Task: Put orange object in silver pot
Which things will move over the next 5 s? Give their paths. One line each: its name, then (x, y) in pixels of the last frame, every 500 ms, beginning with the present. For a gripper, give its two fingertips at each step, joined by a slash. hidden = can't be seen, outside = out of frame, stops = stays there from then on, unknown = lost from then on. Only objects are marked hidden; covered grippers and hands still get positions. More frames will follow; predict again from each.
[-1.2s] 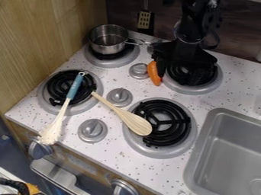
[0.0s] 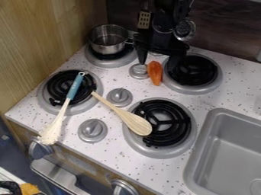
orange carrot: (155, 72) (155, 72) (154, 73) (152, 74) (149, 76) (150, 77) (153, 68) (145, 54) (133, 40) (121, 31) (112, 32)
black robot gripper: (142, 64)/(170, 71) (138, 67)/(166, 70) (138, 70)/(165, 69) (138, 74)/(162, 72) (137, 80)/(158, 76) (138, 81)/(158, 77) (140, 68)/(163, 68) (134, 52)/(155, 52) (123, 35)/(143, 37) (112, 26)/(130, 29) (103, 29)/(122, 31)

